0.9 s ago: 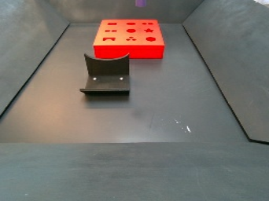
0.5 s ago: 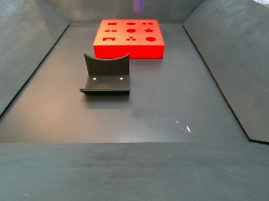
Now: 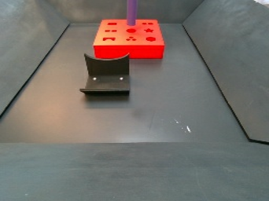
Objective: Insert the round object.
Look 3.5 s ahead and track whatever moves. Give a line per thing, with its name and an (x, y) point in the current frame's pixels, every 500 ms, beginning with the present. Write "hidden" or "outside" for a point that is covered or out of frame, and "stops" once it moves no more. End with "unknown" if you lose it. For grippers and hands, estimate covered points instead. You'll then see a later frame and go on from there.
purple round peg: (132, 12) (131, 13) (132, 15) (131, 15) (131, 15) (132, 15) (134, 16) (135, 17)

